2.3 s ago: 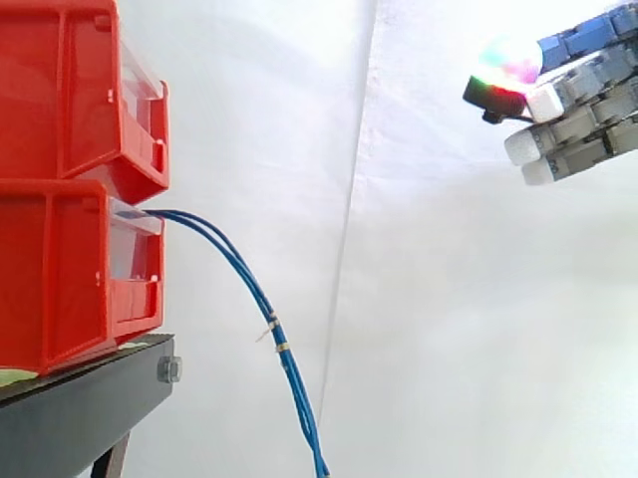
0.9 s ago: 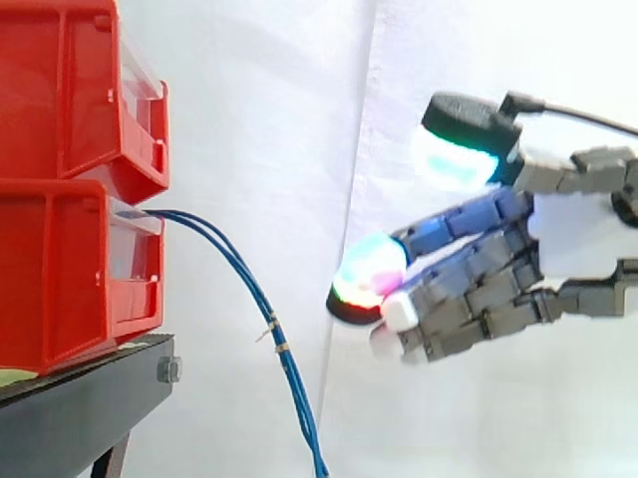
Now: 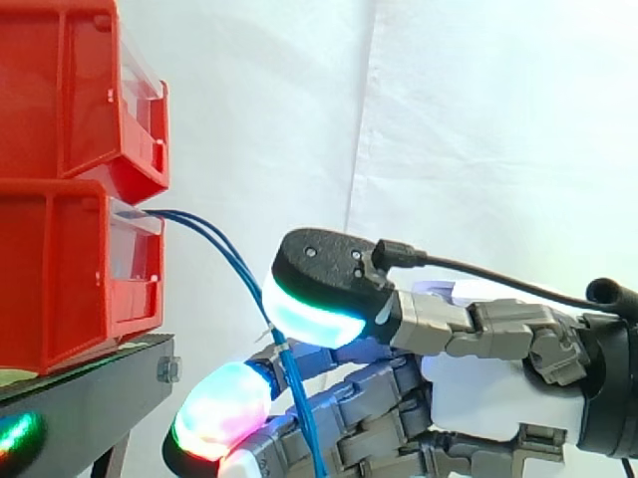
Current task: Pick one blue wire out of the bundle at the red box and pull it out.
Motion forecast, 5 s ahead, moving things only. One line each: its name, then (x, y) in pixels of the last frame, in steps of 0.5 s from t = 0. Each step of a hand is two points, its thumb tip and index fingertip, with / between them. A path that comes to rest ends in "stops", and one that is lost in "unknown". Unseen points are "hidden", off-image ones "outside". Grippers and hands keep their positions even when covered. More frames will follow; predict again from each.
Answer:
blue wire: (265, 305) (265, 305) (265, 305) (265, 305) (265, 305) (268, 305) (273, 306) (286, 300) (312, 287) (338, 274) (377, 247)
blue wire: (267, 304) (267, 304) (267, 304) (267, 304) (267, 304) (269, 304) (274, 304) (286, 298) (310, 283) (334, 269) (374, 243)
blue wire with yellow tape: (263, 308) (263, 308) (263, 308) (263, 308) (263, 308) (265, 308) (270, 308) (284, 303) (310, 290) (336, 277) (376, 252)
robot hand with glowing fingertips: (289, 305)/(203, 430) (288, 320)/(204, 434) (286, 335)/(204, 437) (291, 355)/(215, 438) (295, 343)/(222, 424) (298, 331)/(230, 402) (303, 313)/(239, 380) (320, 297)/(254, 369) (348, 292)/(285, 353) (376, 287)/(315, 337) (424, 269)/(357, 309)

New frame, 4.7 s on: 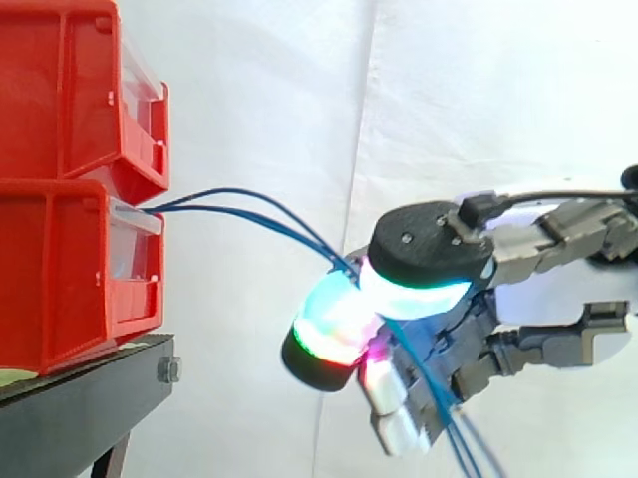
blue wire: (349, 269) (395, 232) (414, 211) (414, 206) (413, 200) (411, 199) (408, 199) (405, 190) (402, 182) (399, 161) (400, 155)
blue wire: (344, 263) (394, 229) (424, 214) (433, 212) (435, 210) (431, 207) (423, 202) (419, 188) (415, 174) (403, 143) (400, 134)
blue wire with yellow tape: (346, 272) (396, 238) (426, 223) (436, 221) (439, 217) (434, 214) (425, 210) (421, 199) (417, 187) (406, 164) (402, 156)
robot hand with glowing fingertips: (387, 285)/(327, 331) (449, 259)/(377, 294) (479, 223)/(413, 279) (479, 204)/(428, 277) (480, 210)/(434, 274) (477, 204)/(436, 272) (471, 200)/(441, 269) (486, 194)/(451, 260) (501, 187)/(461, 251) (518, 161)/(474, 220) (536, 156)/(491, 214)

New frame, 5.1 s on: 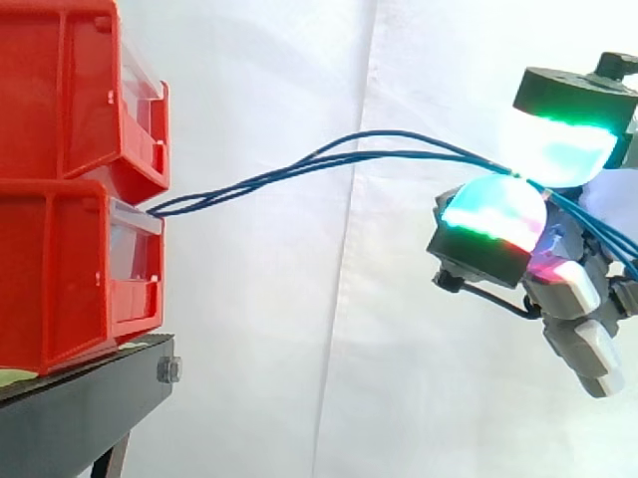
blue wire: (401, 154) (401, 147) (401, 151) (401, 153) (400, 153) (399, 157) (397, 150) (395, 152) (393, 153) (391, 147) (389, 133)
blue wire: (400, 133) (401, 130) (401, 135) (402, 138) (402, 139) (399, 143) (397, 135) (393, 141) (391, 145) (389, 143) (385, 133)
blue wire with yellow tape: (402, 155) (403, 149) (403, 154) (404, 156) (403, 156) (400, 160) (397, 154) (395, 156) (392, 157) (390, 151) (387, 136)
robot hand with glowing fingertips: (539, 156)/(494, 214) (558, 169)/(492, 217) (542, 161)/(495, 221) (566, 182)/(496, 224) (590, 182)/(502, 227) (578, 152)/(521, 225) (579, 157)/(531, 211) (586, 150)/(548, 208) (595, 145)/(562, 206) (605, 143)/(562, 198) (611, 127)/(560, 177)

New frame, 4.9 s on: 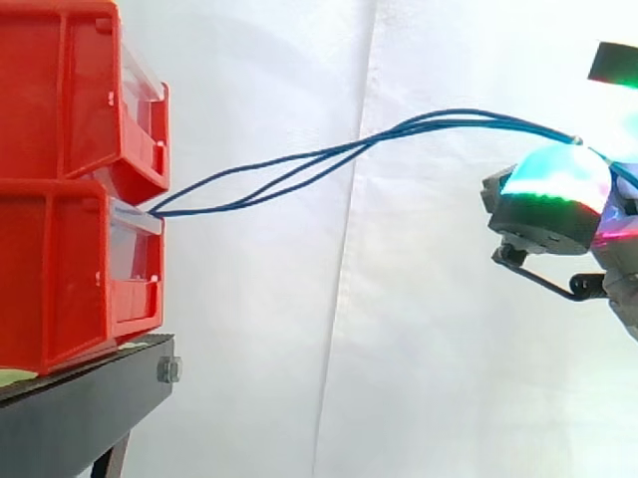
blue wire: (390, 133) (388, 133) (388, 135) (389, 143) (390, 150) (390, 146) (391, 139) (391, 140) (390, 136) (391, 131) (393, 130)
blue wire: (386, 132) (383, 133) (384, 135) (386, 143) (388, 150) (388, 147) (388, 139) (388, 140) (387, 137) (393, 137) (411, 145)
blue wire with yellow tape: (388, 136) (385, 137) (386, 139) (387, 145) (389, 151) (389, 148) (389, 142) (389, 143) (388, 140) (388, 141) (391, 152)
robot hand with glowing fingertips: (609, 129)/(559, 178) (614, 121)/(563, 175) (605, 126)/(565, 182) (594, 130)/(566, 189) (582, 133)/(567, 197) (584, 134)/(562, 199) (582, 126)/(560, 195) (583, 133)/(557, 194) (581, 130)/(553, 184) (570, 122)/(543, 174) (551, 118)/(521, 170)

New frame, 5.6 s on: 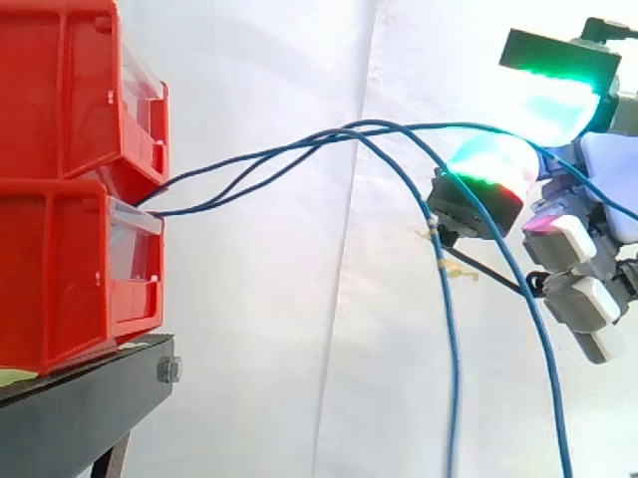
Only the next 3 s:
blue wire: (396, 129) (391, 123) (393, 182) (393, 172) (393, 163) stops
blue wire: (433, 154) (454, 176) (356, 226) (353, 225) (352, 224) (357, 226) (363, 231)
blue wire with yellow tape: (394, 165) (384, 191) (327, 231) stops
robot hand with glowing fingertips: (527, 114)/(493, 166) (535, 99)/(501, 151) (573, 150)/(547, 202) (569, 140)/(541, 191) (565, 131)/(536, 182) stops

